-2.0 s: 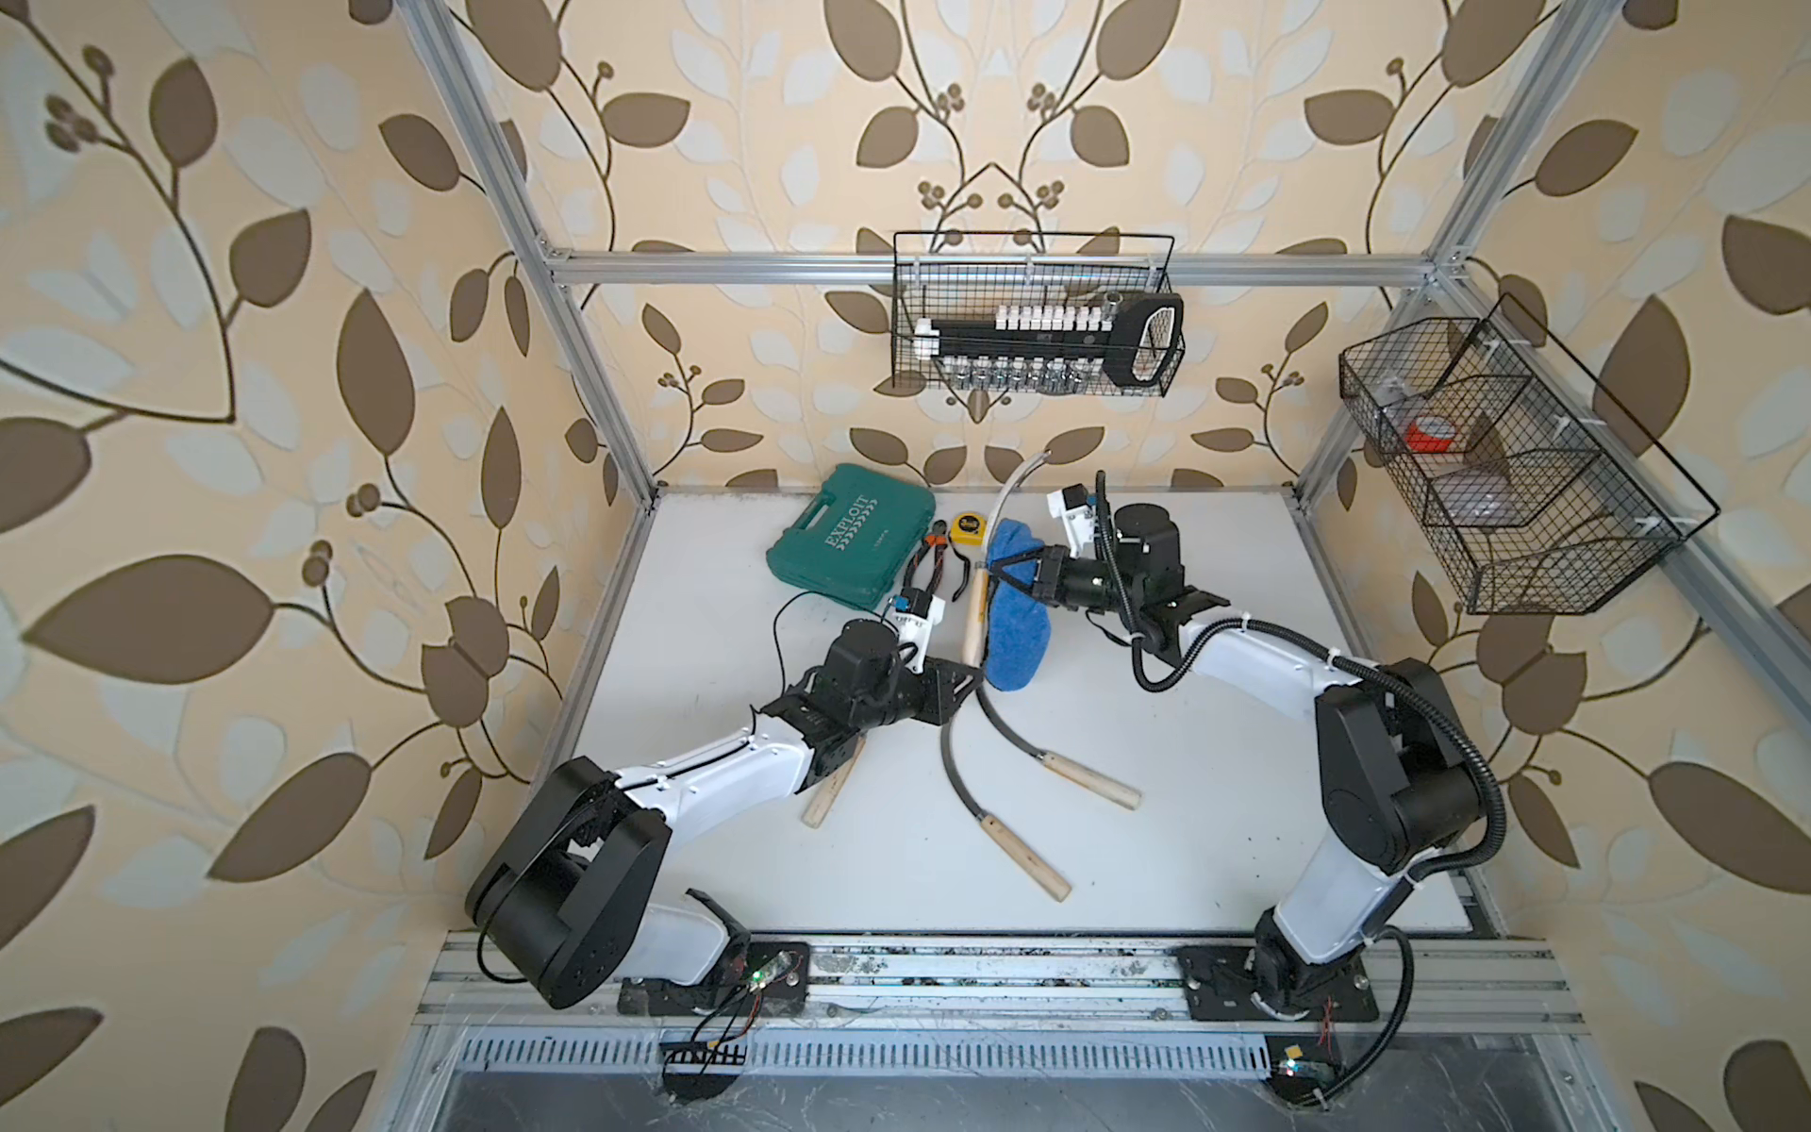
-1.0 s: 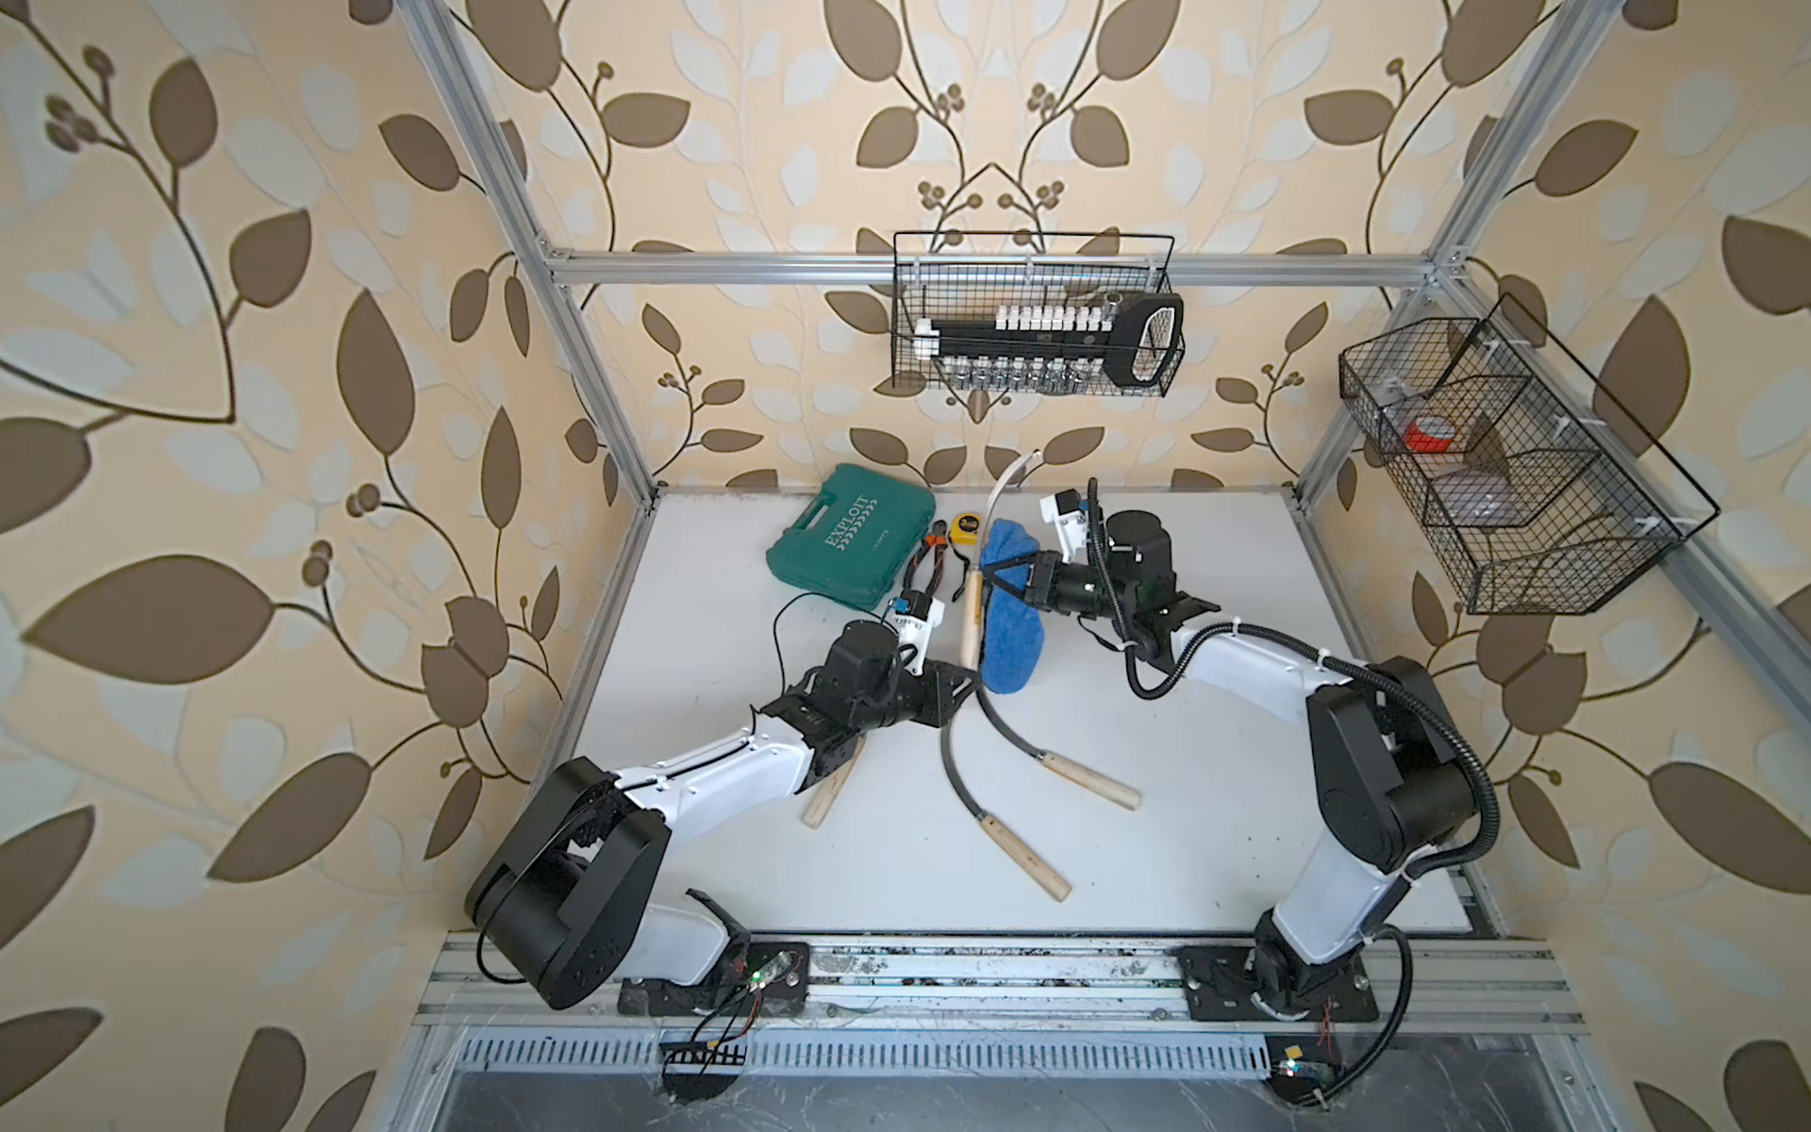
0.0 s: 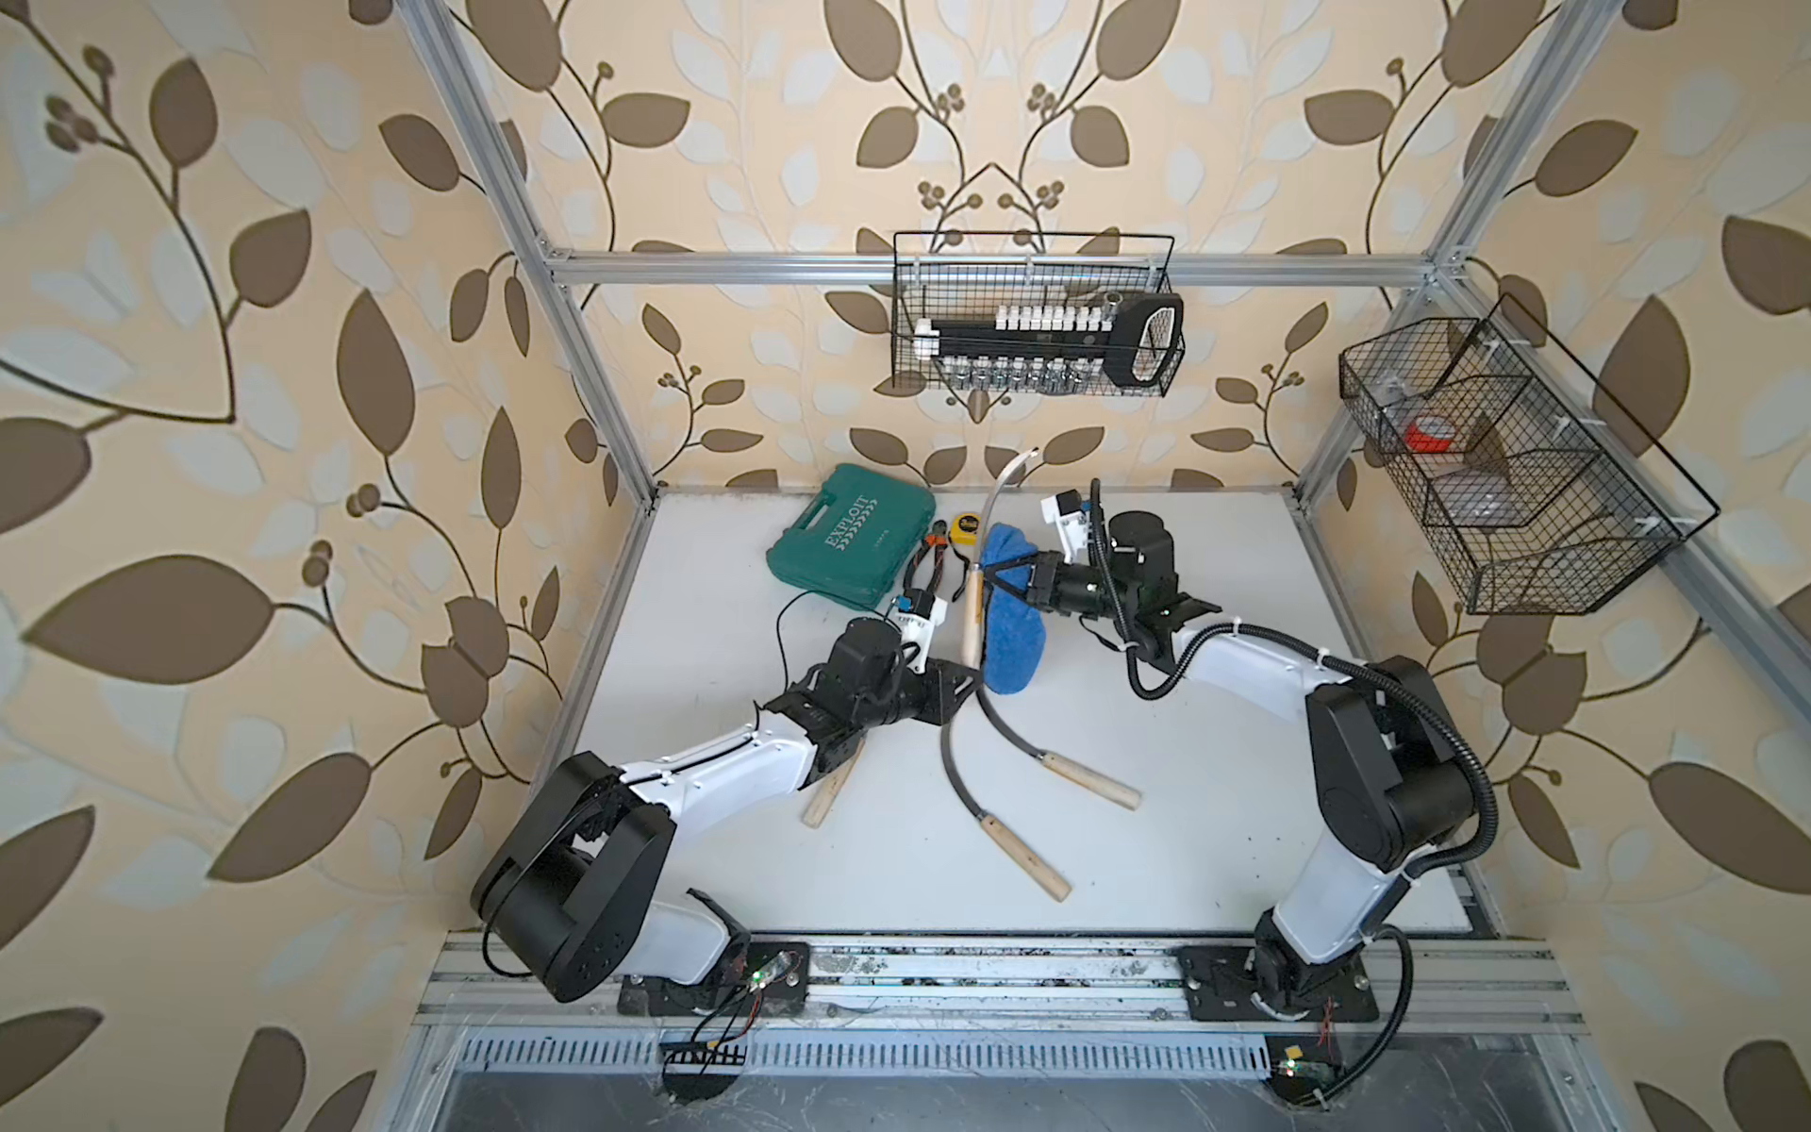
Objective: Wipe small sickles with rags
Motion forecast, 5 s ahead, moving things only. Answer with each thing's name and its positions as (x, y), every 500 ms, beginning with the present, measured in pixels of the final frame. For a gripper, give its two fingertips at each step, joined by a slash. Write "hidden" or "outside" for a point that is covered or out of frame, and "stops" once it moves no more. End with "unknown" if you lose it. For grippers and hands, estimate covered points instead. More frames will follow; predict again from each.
blue rag: (1013, 611) (1028, 616) (1044, 622) (1033, 620) (1041, 618) (1068, 615) (1099, 628) (1122, 657) (1133, 677) stops
sickle with labelled wooden handle: (985, 572) (998, 578) (1010, 585) (1004, 588) (986, 607) (992, 652) (999, 683) stops
robot's left gripper: (969, 675)/(979, 678) (970, 675)/(980, 677) (971, 676)/(982, 678) (968, 675)/(979, 677) (930, 667)/(941, 666) (934, 661)/(935, 661) (932, 657)/(961, 663) (878, 663)/(938, 660) (882, 677)/(939, 648) (886, 672)/(928, 647) (888, 671)/(922, 650)
robot's right gripper: (988, 572)/(990, 573) (981, 652)/(982, 653) (1037, 585)/(1038, 586) (1016, 578)/(1016, 580) (1020, 573)/(1021, 574) (1050, 588)/(1051, 589) (1089, 570)/(1090, 571) (1113, 619)/(1115, 620) (1120, 631)/(1122, 631) stops

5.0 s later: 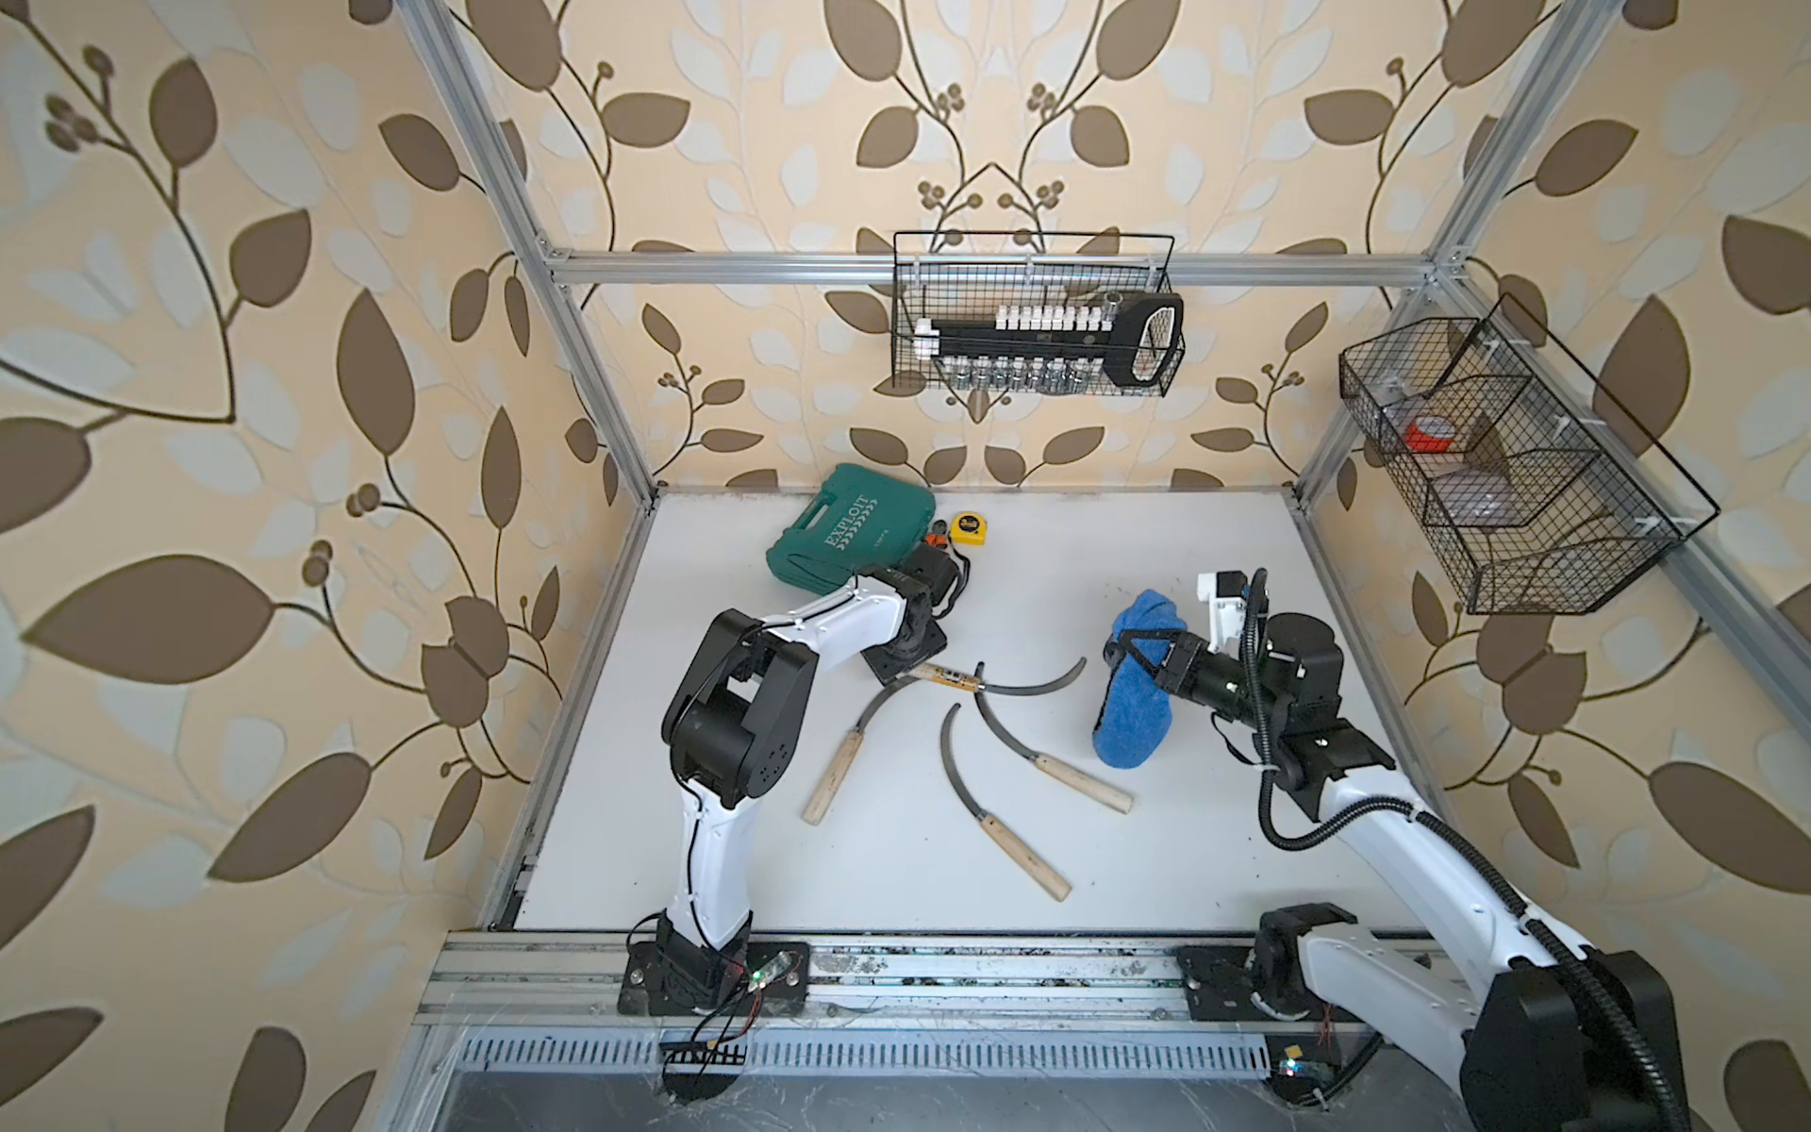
blue rag: (1135, 682) (1137, 682) (1137, 684) (1137, 685) (1092, 681) (1058, 668) (1025, 658) (990, 674) (983, 685) stops
robot's left gripper: (889, 671)/(922, 650) (910, 673)/(943, 654) (915, 667)/(939, 654) (918, 658)/(931, 650) (940, 605)/(955, 599) (931, 614)/(946, 609) (919, 580)/(934, 574) (904, 584)/(919, 576) (900, 582)/(914, 573) (889, 583)/(903, 573) (883, 591)/(897, 582)
robot's right gripper: (1124, 636)/(1126, 637) (1126, 637)/(1127, 638) (1125, 638)/(1127, 639) (1125, 639)/(1126, 640) (1077, 638)/(1079, 638) (1017, 635)/(1019, 636) (1009, 608)/(1011, 609) (965, 629)/(968, 629) (963, 637)/(966, 637) (1000, 647)/(1004, 646) (951, 658)/(955, 657)

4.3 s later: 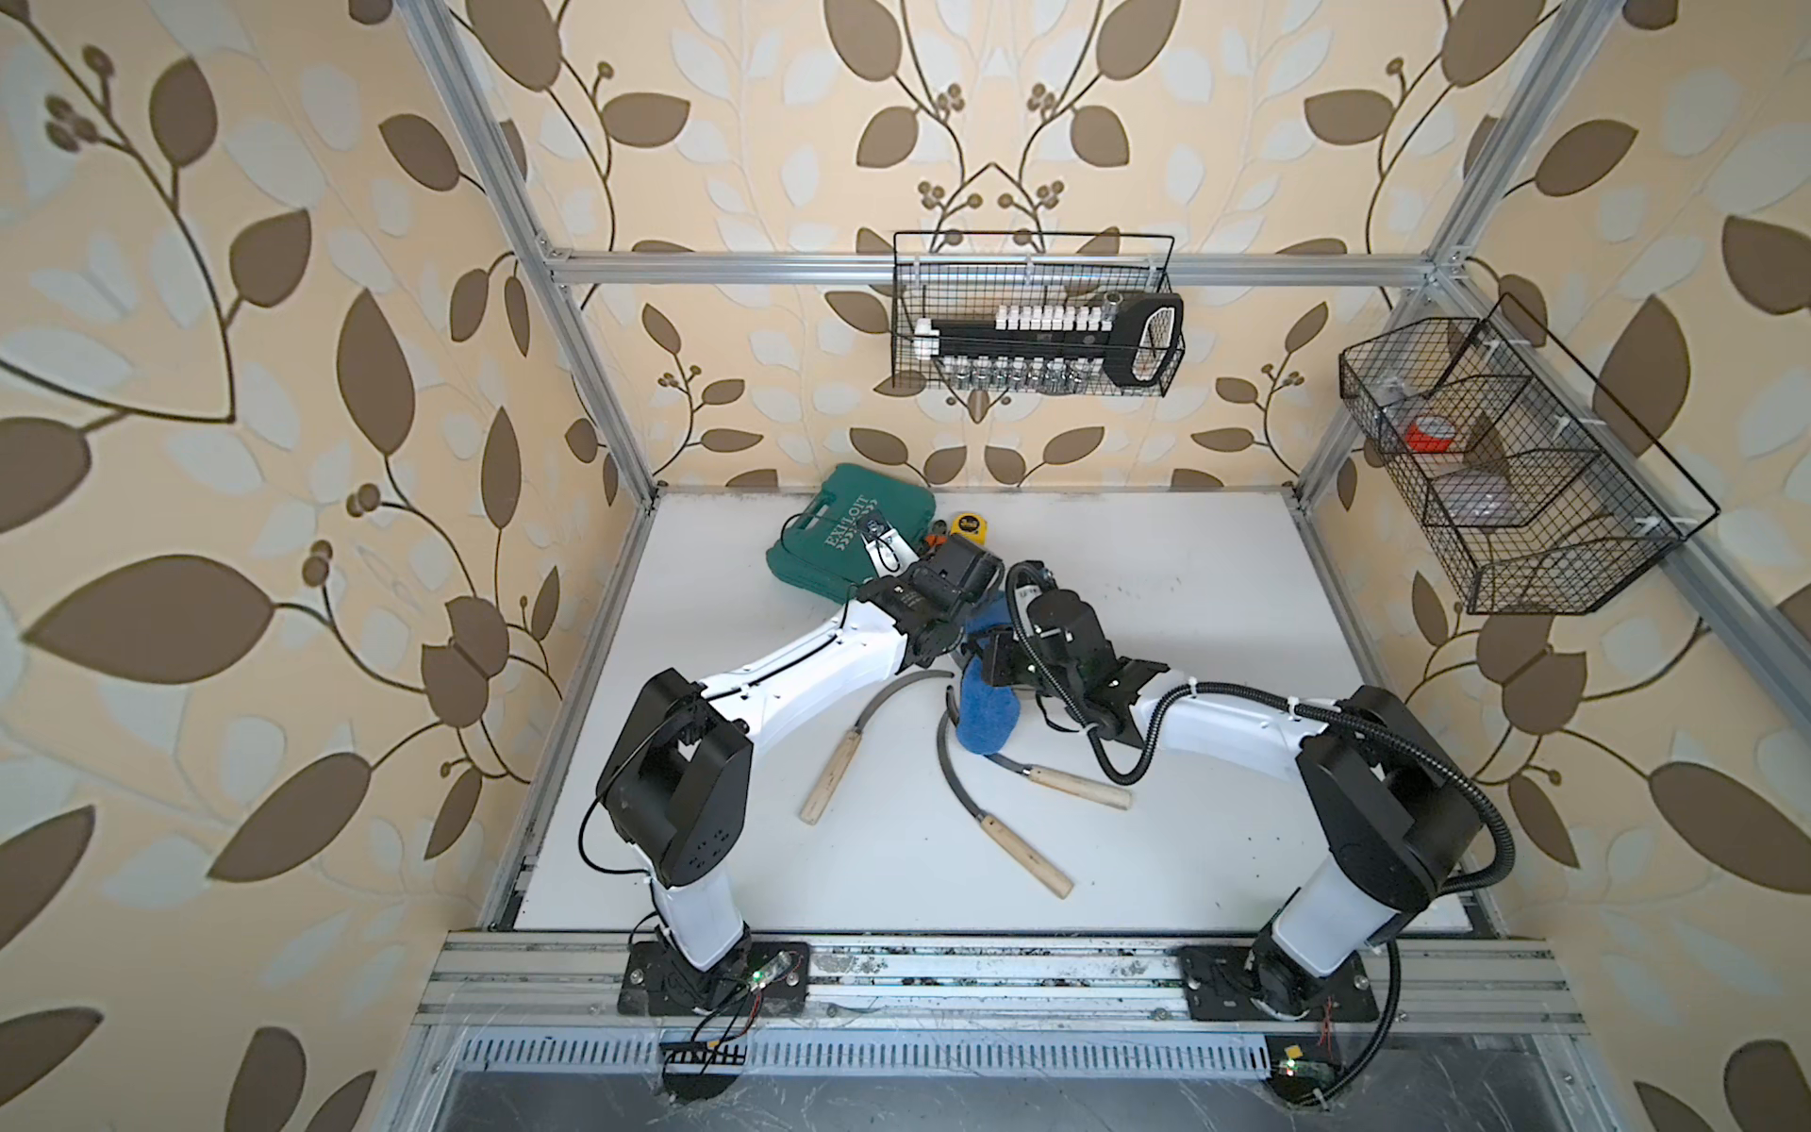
blue rag: (988, 682) (979, 684) (971, 686) (967, 688) (979, 688) (1005, 688) (986, 689) (998, 689) (1000, 694) (969, 704) (950, 704)
sickle with labelled wooden handle: (979, 659) (966, 661) (953, 663) (943, 663) (946, 653) (948, 648) (931, 644) (921, 647) (927, 641) (935, 630) (936, 618)
robot's left gripper: (896, 582)/(910, 573) (890, 586)/(904, 577) (873, 591)/(887, 582) (874, 593)/(888, 584) (879, 587)/(893, 579) (885, 579)/(899, 570) (872, 579)/(886, 571) (857, 578)/(871, 570) (855, 561)/(868, 552) (867, 546)/(880, 537) (868, 553)/(881, 543)
robot's right gripper: (976, 637)/(980, 636) (994, 648)/(998, 647) (938, 659)/(942, 658) (936, 667)/(940, 665) (949, 662)/(953, 660) (995, 657)/(999, 656) (954, 670)/(958, 668) (947, 665)/(950, 663) (1036, 628)/(1040, 628) (970, 696)/(973, 695) (917, 662)/(919, 661)

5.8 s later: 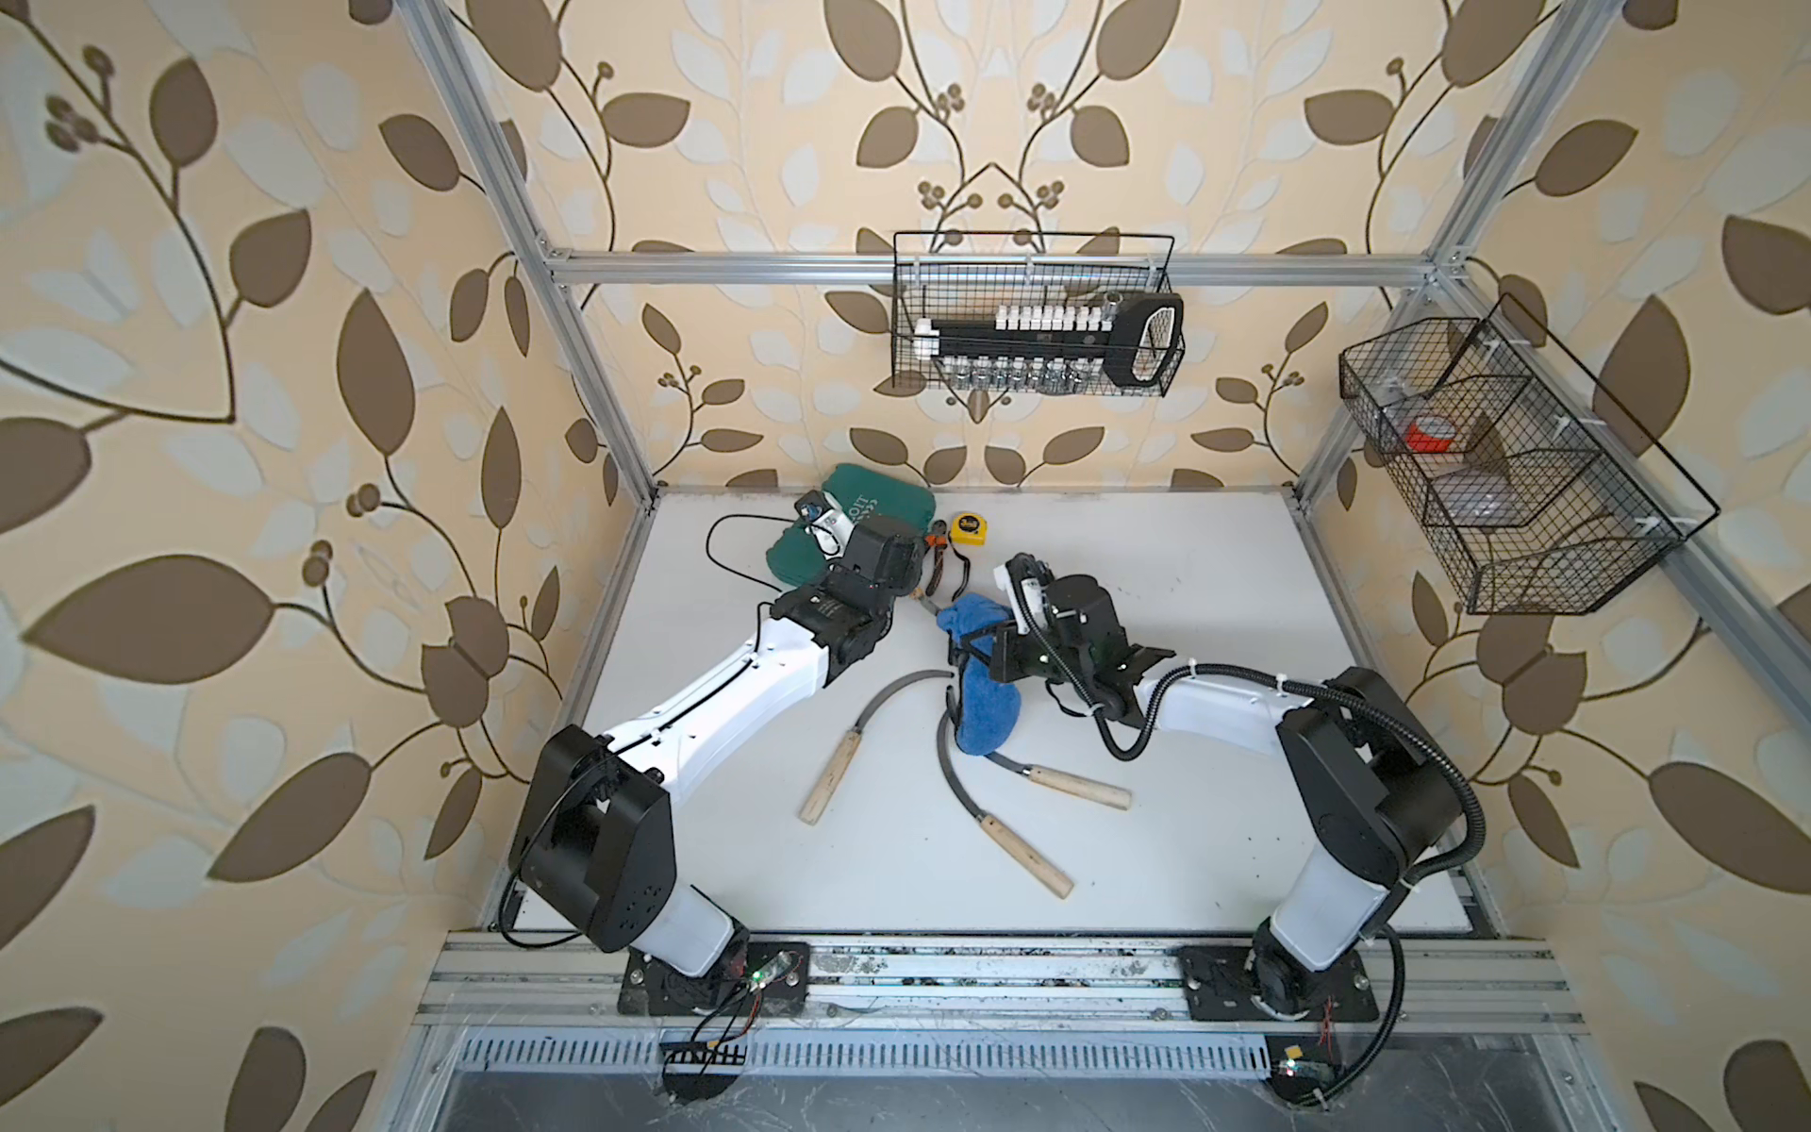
blue rag: (982, 676) (969, 676) (956, 676) (1002, 654) (1018, 654) (1076, 661) (1114, 670) stops
sickle with labelled wooden handle: (937, 611) (935, 610) (934, 608) (934, 606) (920, 598) (842, 642) (787, 678) stops
robot's left gripper: (869, 554)/(882, 544) (867, 553)/(880, 543) (870, 554)/(883, 544) (870, 559)/(883, 550) (855, 553)/(867, 543) (774, 577)/(784, 564) (702, 661)/(710, 646) (707, 662)/(714, 648) (713, 661)/(719, 648) (709, 670)/(721, 647) (687, 672)/(722, 610)
robot's right gripper: (969, 638)/(971, 637) (996, 641)/(999, 641) (928, 647)/(931, 646) (989, 617)/(992, 617) (1006, 618)/(1009, 617) (1069, 598)/(1072, 598) (1111, 637)/(1115, 637) stops

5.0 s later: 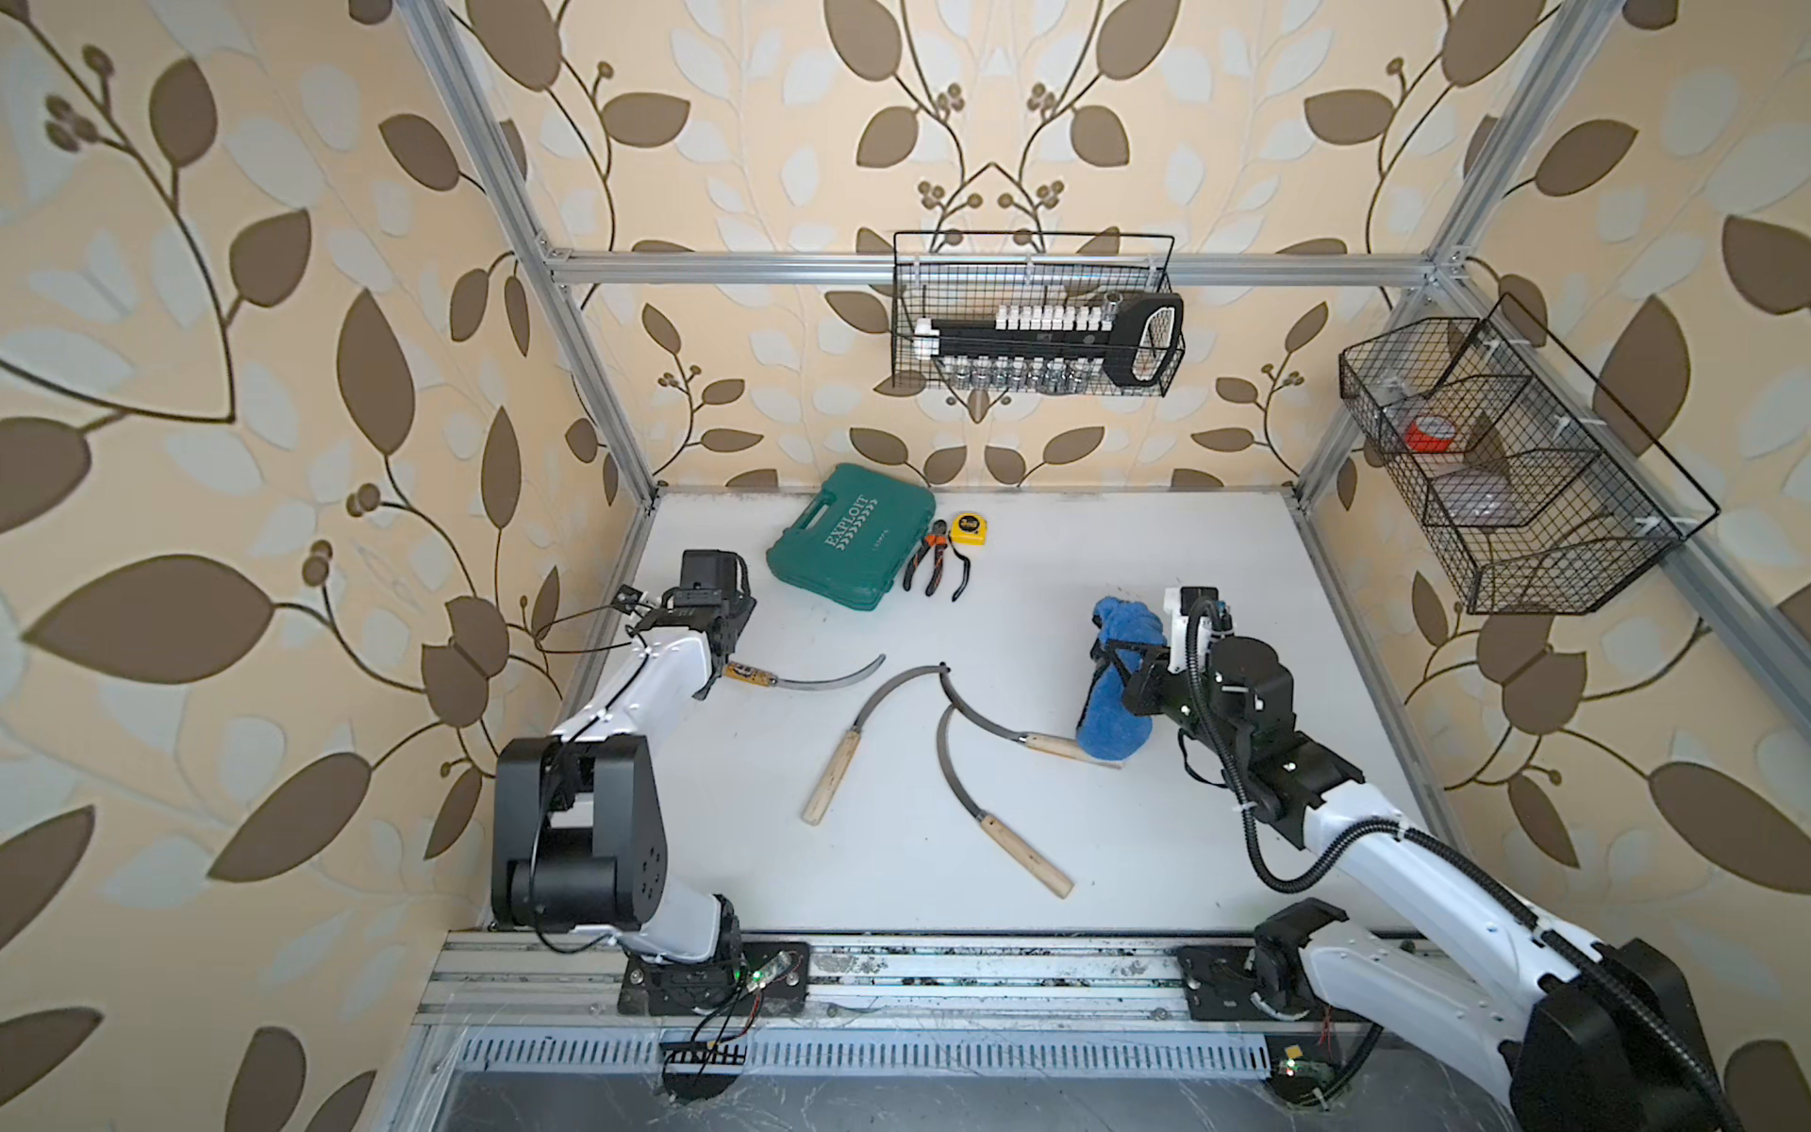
blue rag: (1121, 679) (1143, 719) (1154, 730) (1157, 733) (1157, 736) (1159, 741) (1157, 741) (1140, 707) (1108, 650) (1069, 630) (1057, 643)
sickle with plain wooden handle: (857, 739) (857, 739) (857, 739) (856, 735) (855, 733) (855, 732) (875, 700) (960, 623) (1037, 623) (1037, 635) (1038, 644)
robot's left gripper: (687, 672)/(722, 610) (784, 730)/(849, 701) (787, 817)/(842, 798) (825, 817)/(859, 811) (845, 812)/(871, 808) (848, 808)/(866, 805) (851, 772)/(869, 771) (942, 689)/(958, 696) (995, 673)/(1008, 682) (986, 682)/(998, 693) (991, 688)/(1003, 699)
robot's right gripper: (1112, 645)/(1115, 645) (1140, 682)/(1143, 682) (1153, 696)/(1157, 696) (1152, 697)/(1155, 697) (1151, 697)/(1155, 697) (1151, 706)/(1154, 707) (1151, 708)/(1155, 709) (1146, 665)/(1149, 666) (1098, 601)/(1101, 601) (1058, 586)/(1061, 586) (1042, 605)/(1045, 605)

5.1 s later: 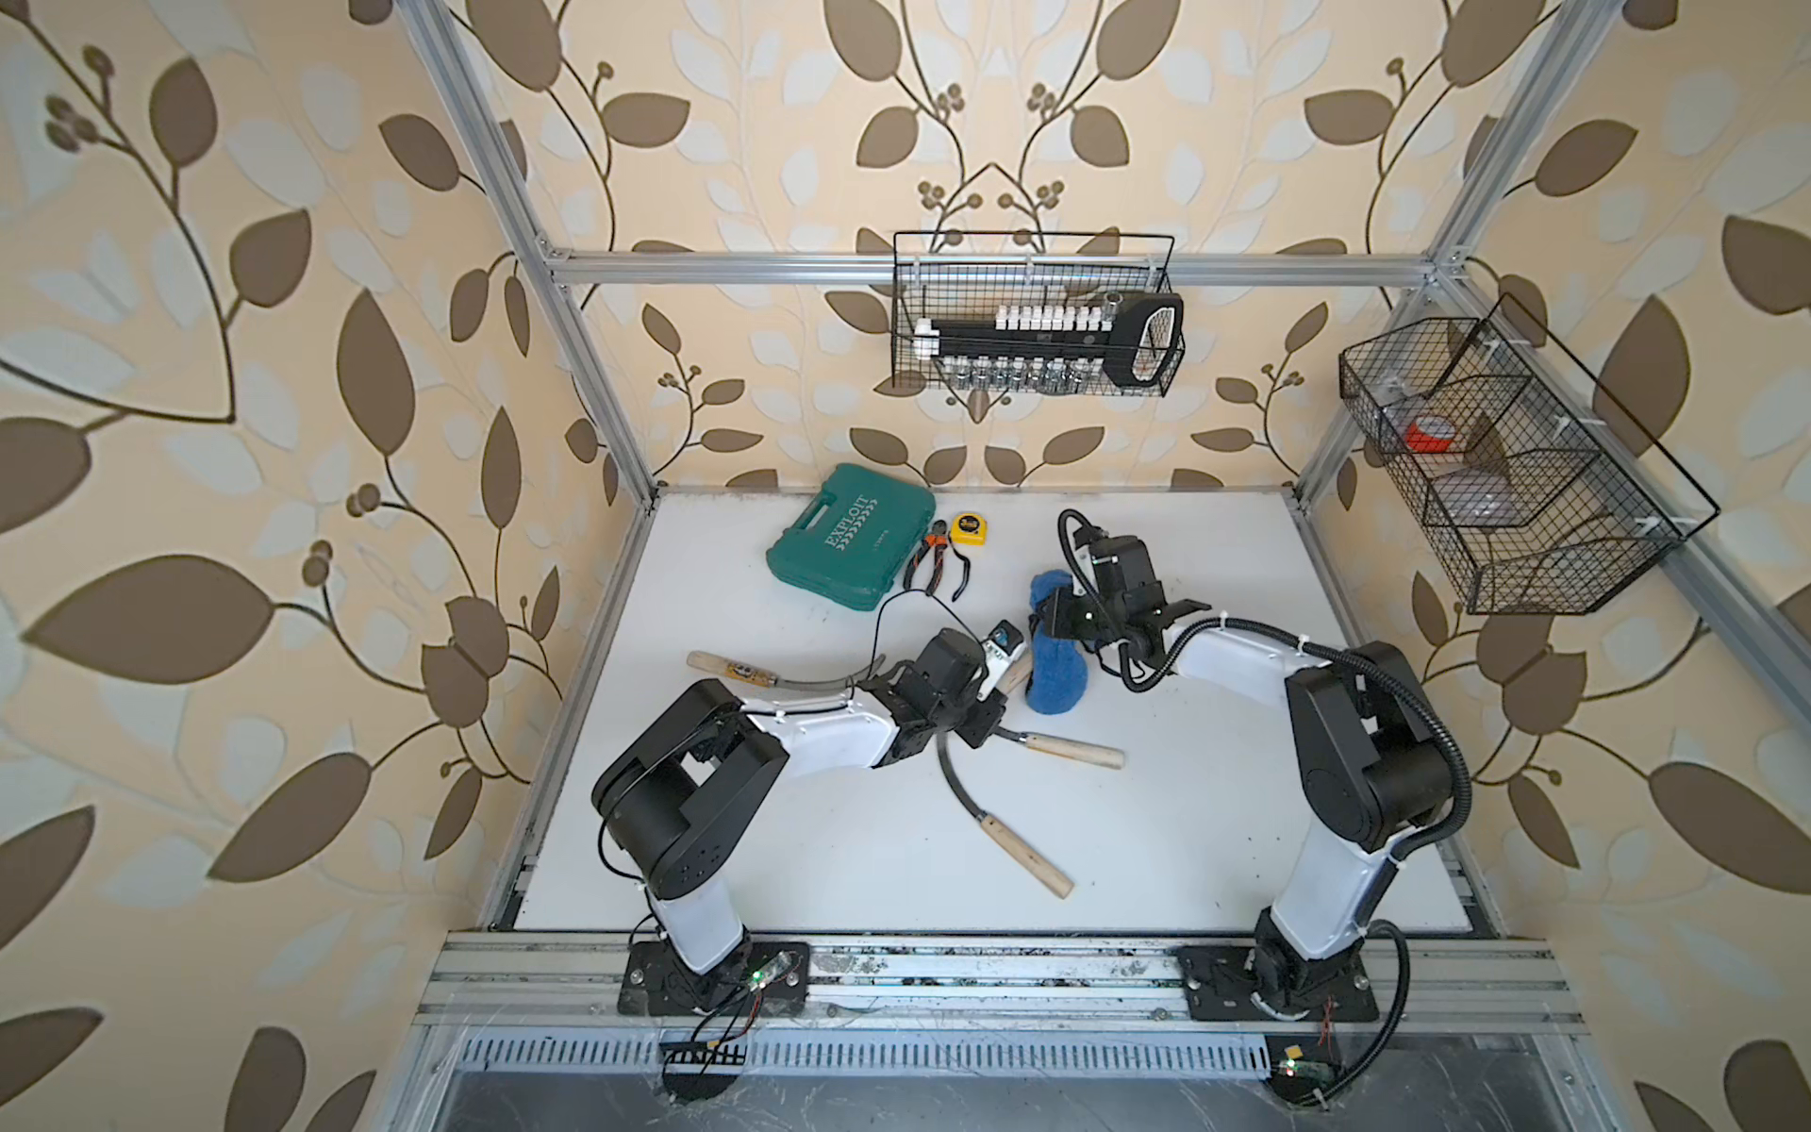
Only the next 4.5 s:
blue rag: (1055, 645) (1049, 653) (1062, 654) (1109, 665) (1149, 675) (1149, 685) (1106, 683) (1048, 675) (1025, 680) (1044, 678)
robot's right gripper: (1042, 607)/(1045, 608) (1029, 620)/(1033, 620) (1055, 600)/(1059, 600) (1143, 619)/(1147, 620) (1148, 631)/(1152, 632) (1151, 644)/(1155, 646) (1079, 620)/(1083, 620) (1015, 636)/(1019, 636) (1006, 644)/(1009, 643) (1034, 640)/(1037, 640)

